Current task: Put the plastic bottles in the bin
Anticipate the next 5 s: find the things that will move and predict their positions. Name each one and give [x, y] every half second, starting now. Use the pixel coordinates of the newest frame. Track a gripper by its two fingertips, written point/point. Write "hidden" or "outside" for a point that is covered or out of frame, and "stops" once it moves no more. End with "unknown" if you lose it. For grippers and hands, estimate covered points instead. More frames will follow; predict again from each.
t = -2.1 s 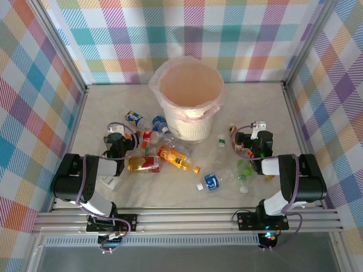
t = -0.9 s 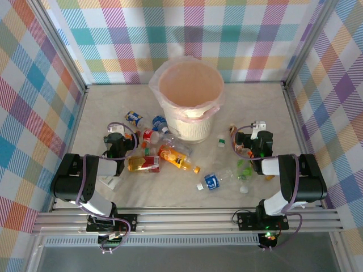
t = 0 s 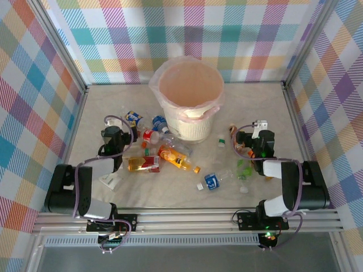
clear bottle with white label: [112, 177] [112, 177] [112, 177] [112, 177] [112, 177] [111, 176] [111, 172] [108, 162] [107, 133] [141, 108] [176, 82]
robot's left gripper: [111, 129]/[131, 127] [95, 134]/[113, 123] [86, 178]/[101, 159] [91, 185]/[107, 168] [96, 182]/[112, 167] [99, 186]/[113, 169] [102, 183]/[111, 170] [95, 170]/[105, 155] [93, 127]/[103, 113] [143, 66]/[158, 58] [186, 59]/[201, 58]
robot's right gripper: [241, 130]/[261, 130] [253, 115]/[274, 120] [251, 125]/[271, 132] [251, 126]/[271, 132] [250, 126]/[270, 132] [250, 125]/[270, 131] [249, 125]/[270, 131] [250, 127]/[270, 133] [252, 125]/[273, 133] [254, 128]/[274, 138] [256, 136]/[276, 147]

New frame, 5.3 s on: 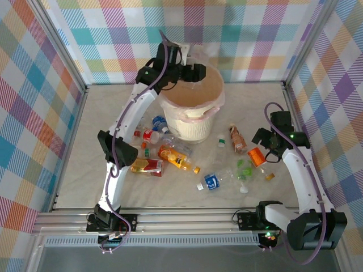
clear bottle with white label: [196, 67] [196, 75] [196, 76] hidden hidden hidden hidden hidden hidden hidden hidden
orange-label bottle with gold cap: [260, 163] [260, 163] [260, 163] [260, 163] [260, 163] [260, 162] [262, 164] [262, 162] [265, 154] [272, 128] [252, 87]
robot's left gripper: [189, 69]/[204, 71] [189, 79]/[204, 82] [187, 77]/[203, 82] [185, 75]/[204, 80] [178, 65]/[199, 70] [165, 72]/[187, 77] [145, 85]/[169, 89] [123, 100]/[148, 98] [105, 116]/[130, 110] [104, 130]/[127, 122] [106, 138]/[128, 129]
robot's right gripper: [260, 139]/[281, 151] [259, 151]/[279, 161] [258, 154]/[278, 166] [258, 155]/[277, 167] [256, 155]/[274, 166] [255, 154]/[272, 165] [257, 154]/[273, 165] [255, 158]/[267, 167] [259, 156]/[268, 163] [267, 120]/[276, 128] [243, 80]/[255, 84]

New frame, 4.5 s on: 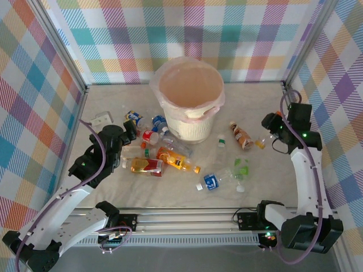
orange-label bottle with gold cap: [272, 128] [252, 87] [218, 63] [191, 76] [191, 85] [191, 95] [187, 104] [185, 107] stops
robot's left gripper: [103, 130]/[127, 122] [106, 138]/[128, 129] [112, 141]/[133, 133] stops
robot's right gripper: [267, 121]/[276, 129] [244, 81]/[256, 85] [210, 58]/[222, 59] [183, 73]/[194, 71] [182, 85]/[192, 82] [183, 95]/[193, 92] [181, 96]/[196, 91] [183, 79]/[203, 73] [214, 73]/[239, 71] [240, 135]/[264, 140] [242, 168]/[264, 177]

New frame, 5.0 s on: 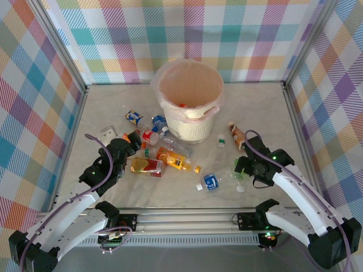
green-label bottle with white cap: [241, 172] [242, 172] [243, 173] [244, 173] [246, 174] [251, 160] [249, 120] [229, 82] [203, 70] [193, 78] [191, 88]
robot's right gripper: [242, 168]/[264, 177] [237, 165]/[255, 175] [236, 167]/[251, 175] [240, 170]/[253, 179] [241, 172]/[251, 178] [246, 161]/[256, 167] [244, 117]/[254, 122] [222, 77]/[231, 80] [193, 65]/[202, 65] [183, 83]/[192, 80] [186, 95]/[194, 92]

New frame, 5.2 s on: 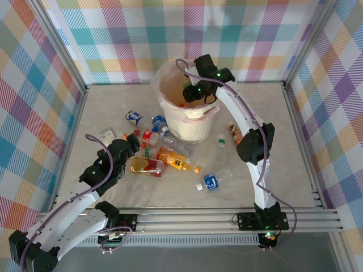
green-label bottle with white cap: [191, 92] [191, 100] [190, 104] stops
robot's left gripper: [110, 146]/[130, 136] [108, 148]/[128, 138] [105, 150]/[126, 139] [104, 157]/[122, 143] [115, 168]/[130, 153] [125, 169]/[140, 154] [129, 171]/[143, 156] [131, 174]/[144, 158] [131, 175]/[143, 160] [132, 174]/[141, 161] [130, 180]/[142, 164]
robot's right gripper: [187, 97]/[196, 93] [185, 102]/[198, 95] [181, 94]/[198, 85] [188, 75]/[209, 67] [216, 91]/[240, 87] [241, 114]/[265, 117] [238, 123]/[261, 127] [238, 124]/[260, 129] [238, 124]/[260, 129] [238, 125]/[260, 132] [237, 128]/[259, 134]

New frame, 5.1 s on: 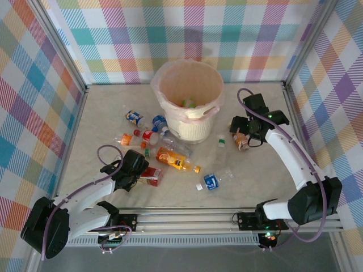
red and gold label bottle: [143, 173] [142, 177] [138, 173] [135, 149] [145, 104] [161, 85] [178, 88] [191, 91] hidden hidden hidden
robot's left gripper: [130, 181]/[142, 165] [130, 182]/[141, 169] [127, 179]/[136, 167] [119, 150]/[130, 140] [127, 92]/[141, 87] [159, 51]/[174, 49] [182, 67]/[195, 69] [185, 79]/[197, 82] [182, 79]/[201, 83] [178, 72]/[199, 76] [163, 68]/[186, 70]
robot's right gripper: [237, 128]/[259, 134] [237, 128]/[258, 134] [236, 132]/[258, 138] [234, 141]/[255, 148] [232, 151]/[251, 161] [231, 158]/[249, 170] [229, 162]/[246, 175] [225, 168]/[241, 182] [221, 170]/[237, 184] [217, 171]/[232, 185] [214, 172]/[230, 185]

